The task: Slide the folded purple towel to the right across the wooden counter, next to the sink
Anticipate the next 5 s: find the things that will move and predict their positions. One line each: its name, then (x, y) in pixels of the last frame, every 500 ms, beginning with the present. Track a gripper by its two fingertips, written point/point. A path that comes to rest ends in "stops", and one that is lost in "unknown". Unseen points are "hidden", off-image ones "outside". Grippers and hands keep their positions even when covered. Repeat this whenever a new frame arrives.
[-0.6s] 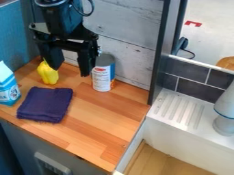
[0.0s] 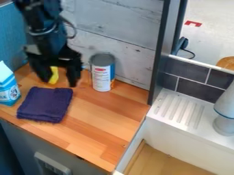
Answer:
folded purple towel: (45, 104) (45, 104) (45, 104) (45, 104) (45, 104) (48, 105) (53, 106) (73, 116) (92, 126) (99, 131) (101, 133)
black robot gripper: (46, 82)/(73, 87) (40, 87)/(64, 90) (33, 91)/(55, 93) (28, 95)/(49, 96) (25, 99)/(46, 102) (29, 103)/(50, 106) (35, 104)/(56, 108) (55, 111)/(75, 118) (74, 119)/(94, 128) (81, 120)/(101, 130) (83, 118)/(103, 128)

